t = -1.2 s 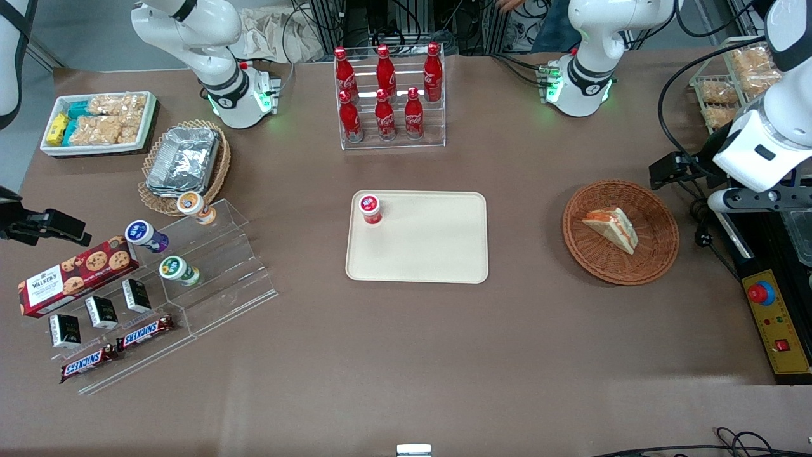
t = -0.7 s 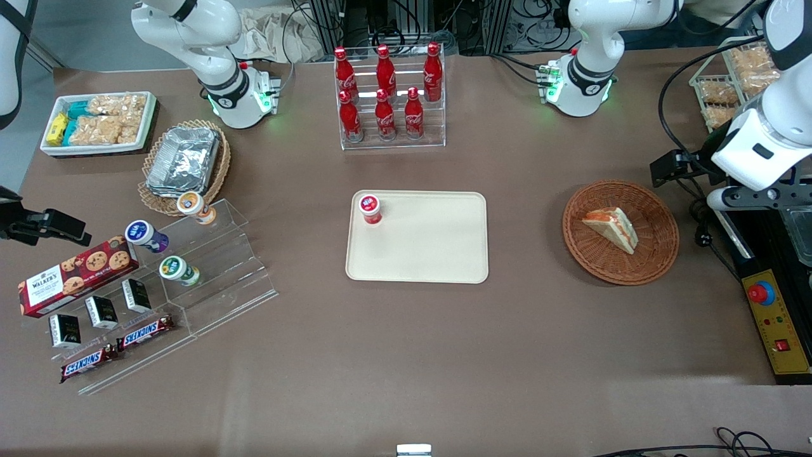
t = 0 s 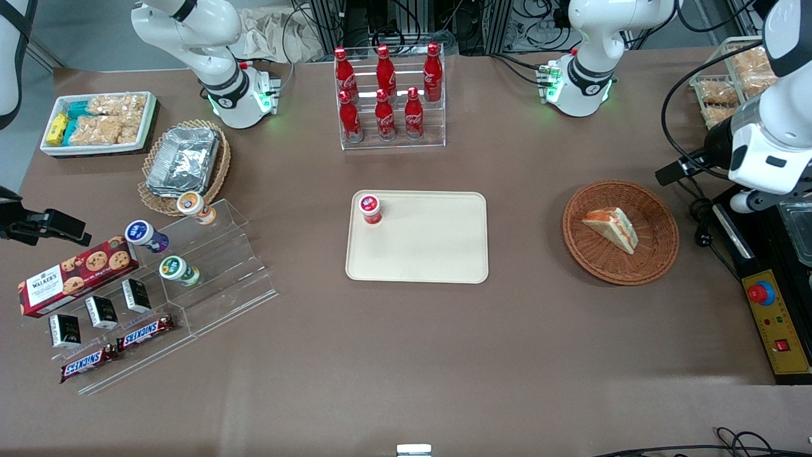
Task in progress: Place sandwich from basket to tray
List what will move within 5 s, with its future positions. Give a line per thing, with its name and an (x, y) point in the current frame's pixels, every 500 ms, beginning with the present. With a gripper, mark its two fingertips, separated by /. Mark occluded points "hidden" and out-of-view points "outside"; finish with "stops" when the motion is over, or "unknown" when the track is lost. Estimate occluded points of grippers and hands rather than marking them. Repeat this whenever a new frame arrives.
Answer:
triangular sandwich: (612, 228) (612, 228) (612, 228) (612, 228) (612, 228) (615, 227) (608, 222) (562, 223) (496, 236) (463, 240) (463, 241)
gripper: (661, 181)/(704, 160) (662, 190)/(696, 163) (640, 206)/(668, 180) (615, 227)/(638, 203) (602, 232)/(623, 208) (604, 227)/(615, 215) (620, 207)/(629, 201) (557, 200)/(566, 199) (486, 219)/(494, 220) (461, 227)/(468, 228) (459, 229)/(473, 231)

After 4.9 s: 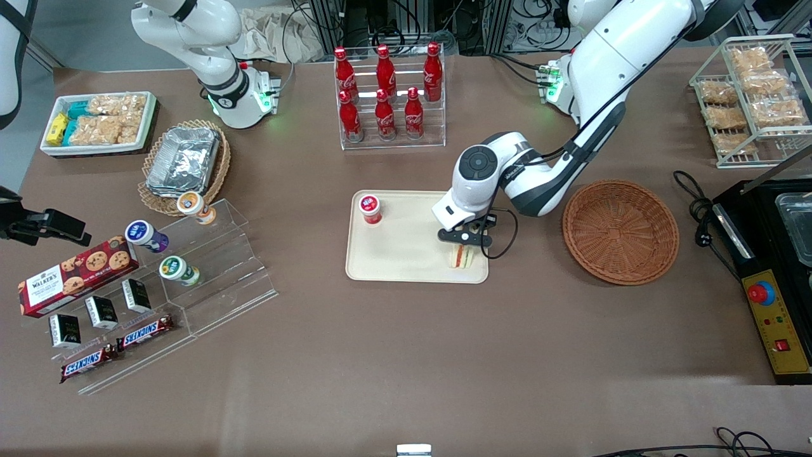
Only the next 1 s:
gripper: (460, 229)/(471, 230) (468, 223)/(505, 222) (542, 228)/(590, 227)

